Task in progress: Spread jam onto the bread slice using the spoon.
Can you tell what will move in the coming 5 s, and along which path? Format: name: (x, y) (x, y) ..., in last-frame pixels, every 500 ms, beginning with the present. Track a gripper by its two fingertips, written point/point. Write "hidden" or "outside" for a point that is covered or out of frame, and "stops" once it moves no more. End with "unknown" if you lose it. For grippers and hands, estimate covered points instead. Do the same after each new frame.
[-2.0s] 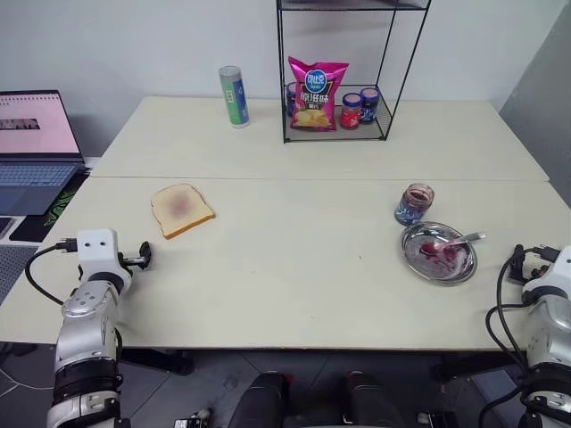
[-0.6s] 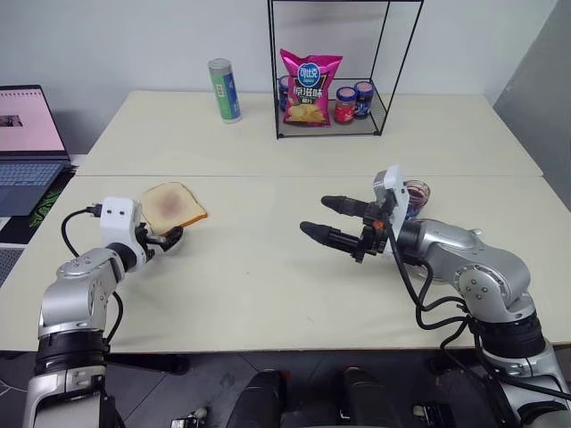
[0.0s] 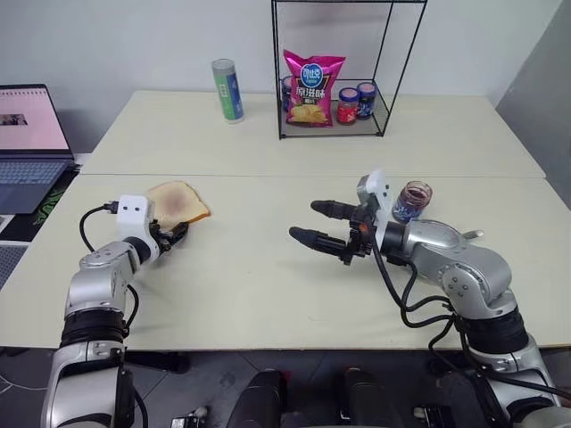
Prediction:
bread slice: (176, 207) (175, 204) (294, 220) (297, 230) (300, 240) (307, 245) (315, 246) stops
left gripper: (187, 223)/(158, 217) (175, 222)/(167, 218) (274, 231)/(269, 227) (275, 236)/(271, 232) (275, 241)/(272, 237) (278, 248)/(271, 236) (270, 257)/(259, 228) (334, 251)/(321, 211) (375, 258)/(363, 216) (369, 260)/(356, 218) (367, 259)/(353, 218)
right gripper: (289, 230)/(310, 204) (293, 226)/(315, 201) (324, 222)/(346, 198) (325, 231)/(347, 206) (327, 239)/(348, 214) (342, 236)/(364, 213) (377, 223)/(397, 206) (451, 220)/(469, 216) (480, 231)/(481, 224) (463, 231)/(461, 218) (468, 229)/(467, 219)

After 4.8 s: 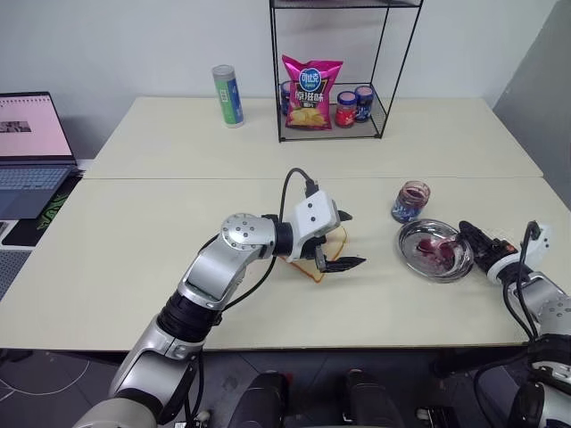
metal spoon: (448, 241) (452, 240) (455, 170) (438, 175) (426, 184) (424, 185) (428, 181) (434, 179) (441, 175) (451, 162) (329, 167)
left gripper: (367, 259)/(353, 218) (368, 259)/(353, 218) (363, 218)/(342, 182) (364, 217)/(341, 182) (360, 216)/(337, 182) (358, 216)/(335, 182) (359, 218)/(336, 182) (360, 218)/(337, 183) (360, 220)/(338, 184) (362, 221)/(341, 185) (292, 251)/(271, 218)
right gripper: (462, 232)/(461, 222) (476, 224)/(476, 214) (481, 148)/(483, 134) (453, 153)/(453, 139) (436, 163)/(433, 149) (434, 167)/(432, 154) (443, 165)/(443, 152) (453, 164)/(455, 151) (465, 159)/(467, 144) (480, 153)/(484, 140) (346, 135)/(344, 121)

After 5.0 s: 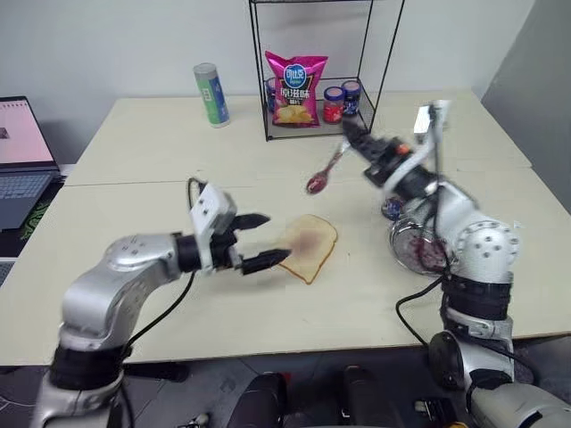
metal spoon: (329, 167) (314, 195) (306, 208) (303, 209) (302, 210) (306, 215) (315, 221) (314, 213) (311, 211) (312, 227) (319, 228)
left gripper: (292, 251)/(271, 218) (282, 264)/(257, 231) (277, 267)/(252, 235) (277, 266)/(252, 234) (277, 266)/(253, 234) stops
right gripper: (346, 135)/(344, 121) (309, 167)/(313, 158) (290, 181)/(297, 175) (286, 184)/(293, 178) (286, 183)/(293, 177) (293, 187)/(299, 181) (300, 196)/(307, 190) (302, 186)/(309, 181) (310, 182)/(314, 175) (320, 199)/(321, 192) (328, 202)/(328, 194)

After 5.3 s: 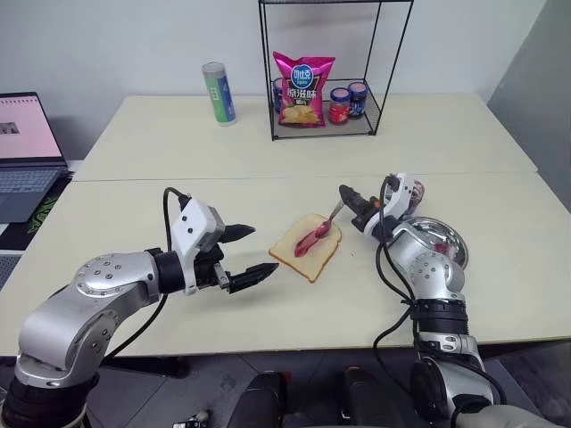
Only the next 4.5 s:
metal spoon: (330, 219) (307, 235) (311, 235) (314, 234) (320, 231) (331, 221) (381, 210) (451, 218) (452, 237) (455, 237)
left gripper: (279, 263)/(256, 229) (278, 263)/(255, 229) (279, 264)/(256, 230) (280, 265)/(257, 231) (281, 265)/(257, 231) (284, 264)/(262, 228) (309, 261)/(293, 221) (355, 261)/(348, 216) (373, 263)/(367, 220) (370, 264)/(363, 221)
right gripper: (341, 193)/(341, 185) (314, 208)/(315, 201) (319, 207)/(320, 200) (322, 207)/(323, 199) (329, 205)/(330, 198) (341, 191)/(341, 183) (396, 179)/(397, 168) (473, 195)/(476, 182) (475, 222)/(479, 210) (481, 224)/(486, 211)

